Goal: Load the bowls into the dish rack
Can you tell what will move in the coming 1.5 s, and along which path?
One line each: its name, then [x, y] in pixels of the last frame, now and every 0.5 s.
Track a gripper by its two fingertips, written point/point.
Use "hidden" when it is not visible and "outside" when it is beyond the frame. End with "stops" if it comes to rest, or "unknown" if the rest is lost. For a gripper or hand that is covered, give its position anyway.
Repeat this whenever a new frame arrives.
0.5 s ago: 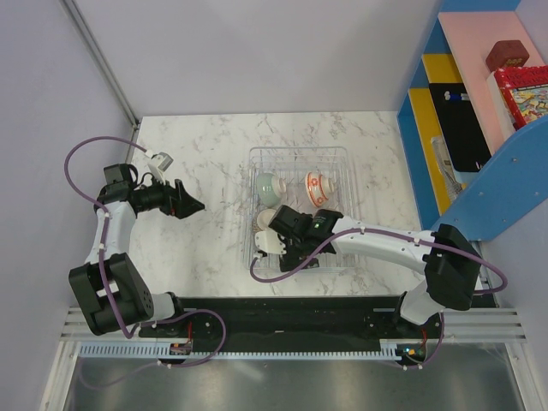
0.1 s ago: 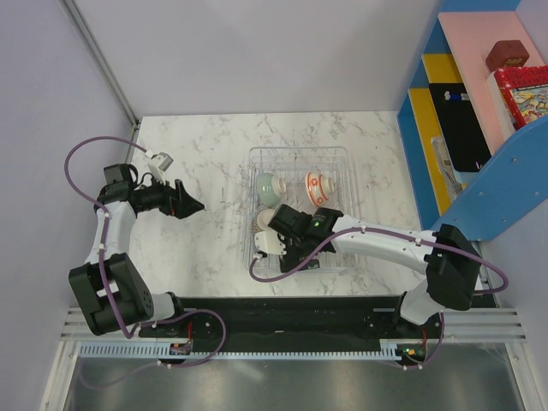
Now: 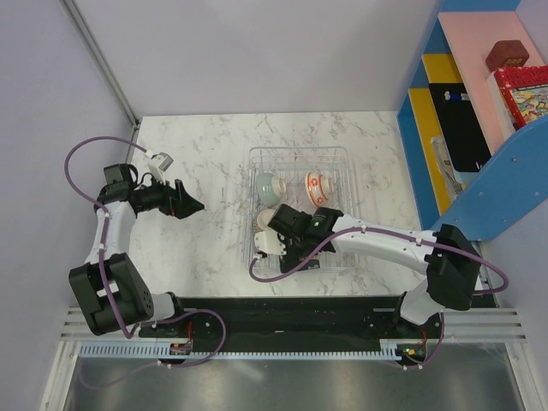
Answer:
robot's left gripper: [187, 198]/[203, 205] [187, 198]/[203, 205] [186, 194]/[203, 204] [188, 181]/[204, 199]
robot's right gripper: [306, 261]/[301, 230] [305, 258]/[300, 227] [319, 178]/[338, 148] [374, 163]/[402, 145]

